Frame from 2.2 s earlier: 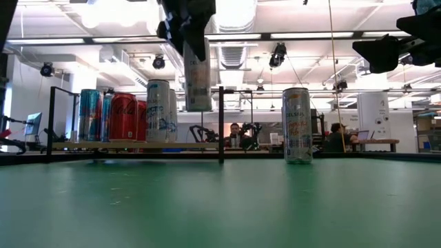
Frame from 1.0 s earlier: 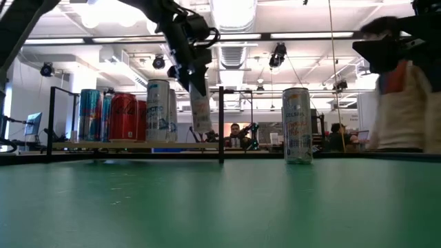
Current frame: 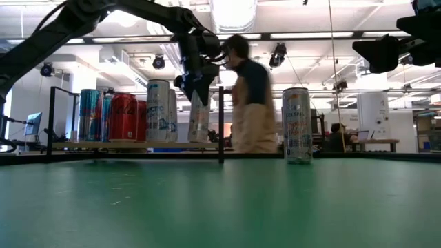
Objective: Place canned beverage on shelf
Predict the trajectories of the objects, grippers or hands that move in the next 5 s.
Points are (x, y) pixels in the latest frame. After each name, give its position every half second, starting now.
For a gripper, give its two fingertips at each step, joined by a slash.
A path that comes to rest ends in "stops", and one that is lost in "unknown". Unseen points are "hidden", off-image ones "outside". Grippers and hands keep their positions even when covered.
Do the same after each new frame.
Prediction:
white Celsius can: (199, 116) (198, 116) (197, 115) (195, 113) (192, 110) (190, 106) (187, 101) (188, 96) (192, 91) (194, 94) (194, 102)
robot's left gripper: (197, 107)/(205, 105) (195, 107)/(203, 105) (194, 107)/(204, 105) (191, 107)/(202, 104) (188, 100)/(199, 98) (188, 98)/(199, 96) (184, 91)/(196, 89) (177, 74)/(189, 72) (182, 72)/(194, 69) (188, 91)/(200, 89) (190, 98)/(201, 97)

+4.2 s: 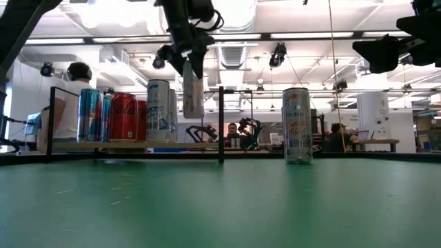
white Celsius can: (194, 90) (194, 97) (194, 105) (194, 112) stops
robot's left gripper: (187, 79)/(199, 77) (190, 95)/(202, 93) (190, 99)/(201, 97) (189, 103)/(200, 101) (188, 104)/(199, 103) (189, 101)/(202, 100) (192, 80)/(204, 77) (233, 40)/(244, 29) (258, 46)/(270, 31) (282, 63)/(296, 54) (279, 57)/(291, 49)

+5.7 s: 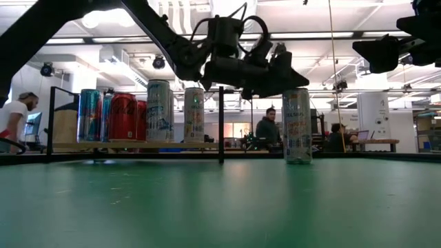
white Celsius can: (298, 126) (299, 126) (300, 126) (283, 118) (253, 106) (223, 93) (208, 91) (201, 97) (194, 102) (192, 105) (192, 106)
robot's left gripper: (294, 87)/(309, 81) (295, 92)/(309, 85) (295, 104)/(309, 97) (297, 103)/(309, 97) (281, 87)/(295, 80) (236, 65)/(248, 55) (192, 63)/(203, 54) (187, 73)/(202, 66) (189, 85)/(204, 80) (185, 90)/(201, 85) (187, 89)/(203, 84)

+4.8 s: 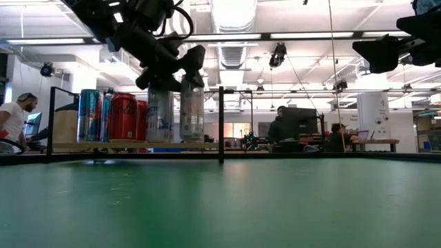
robot's left gripper: (187, 89)/(203, 84) (184, 85)/(200, 80) (182, 81)/(199, 76) (186, 87)/(204, 82) (185, 88)/(202, 85) (184, 90)/(202, 87) (183, 88)/(205, 83) (185, 84)/(207, 81) (183, 86)/(205, 84) (184, 86)/(205, 85) (191, 76)/(212, 73)

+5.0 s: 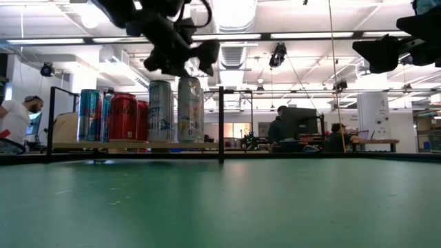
robot's left gripper: (190, 77)/(211, 75) (193, 60)/(215, 55) (195, 55)/(219, 49) (180, 77)/(204, 75) (182, 72)/(206, 70) (178, 77)/(202, 76) (177, 87)/(202, 87) (181, 94)/(200, 94) (180, 93)/(198, 94) (183, 94)/(200, 94) (179, 94)/(202, 95)

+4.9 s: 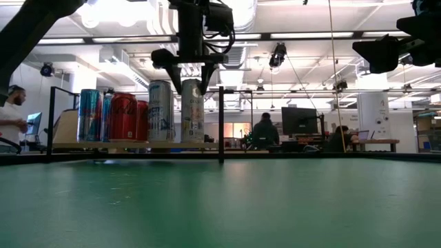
robot's left gripper: (181, 94)/(202, 94) (179, 95)/(206, 94) (179, 95)/(204, 94) (181, 99)/(200, 100) (182, 98)/(202, 99) (185, 99)/(205, 98) (182, 98)/(205, 98) (179, 78)/(208, 76) (146, 39)/(176, 34) (135, 65)/(157, 51) (161, 83)/(175, 64)

